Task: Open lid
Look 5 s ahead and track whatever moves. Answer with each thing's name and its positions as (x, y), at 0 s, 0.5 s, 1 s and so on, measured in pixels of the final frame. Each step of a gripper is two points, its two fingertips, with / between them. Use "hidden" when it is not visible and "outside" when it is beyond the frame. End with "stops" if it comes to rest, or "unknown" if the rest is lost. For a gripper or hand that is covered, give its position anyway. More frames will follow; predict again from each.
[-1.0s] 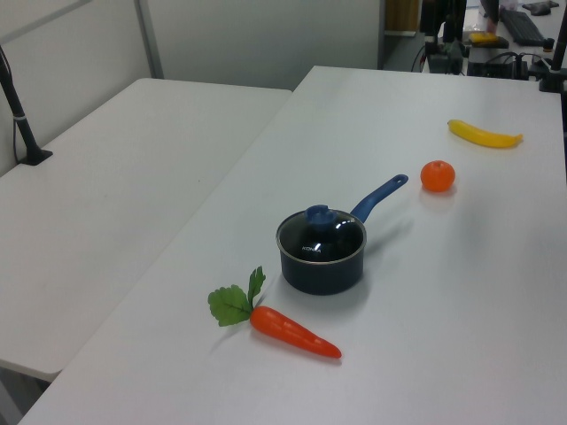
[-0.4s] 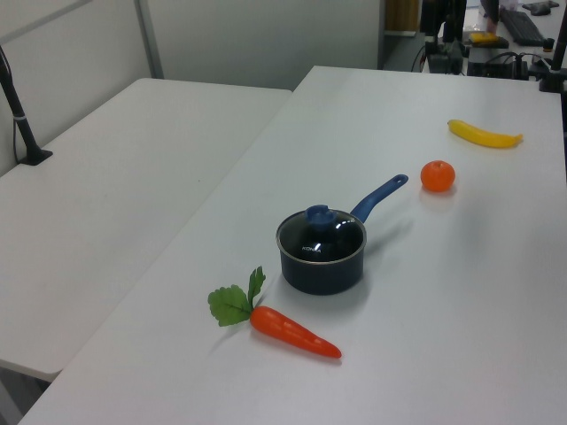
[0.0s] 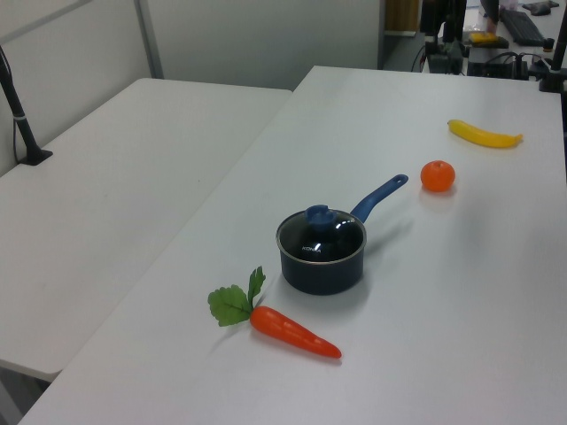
gripper: (449, 42)/(432, 54) (449, 42)/(433, 54) (449, 42)/(433, 54) (449, 42)/(433, 54) (450, 41)/(433, 54) (448, 45)/(431, 57) (430, 58)/(411, 71) (423, 74)/(403, 87) (385, 109)/(363, 124) (365, 157)/(339, 174) (357, 171)/(328, 189)

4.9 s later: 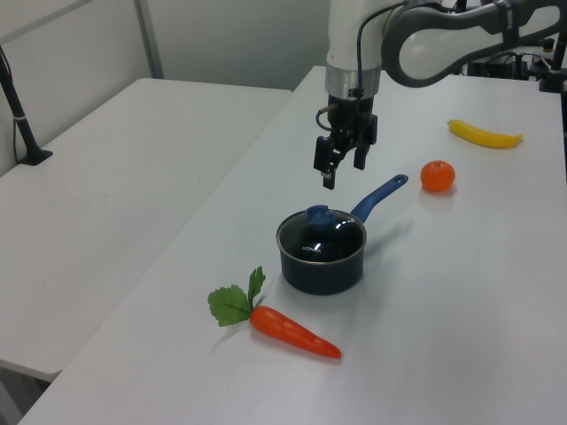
glass lid with blue knob: (321, 234) (321, 234) (321, 234) (321, 233) (323, 231) (317, 217) (327, 161) (357, 143) (360, 163) (361, 177) (360, 179)
gripper: (359, 169)/(330, 187) (344, 185)/(313, 202) (343, 199)/(313, 218) (341, 209)/(311, 228) (334, 215)/(314, 227) (328, 201)/(307, 212) (339, 146)/(318, 153) (368, 128)/(350, 136) (370, 155)/(353, 163) (370, 163)/(354, 171) (373, 163)/(353, 172)

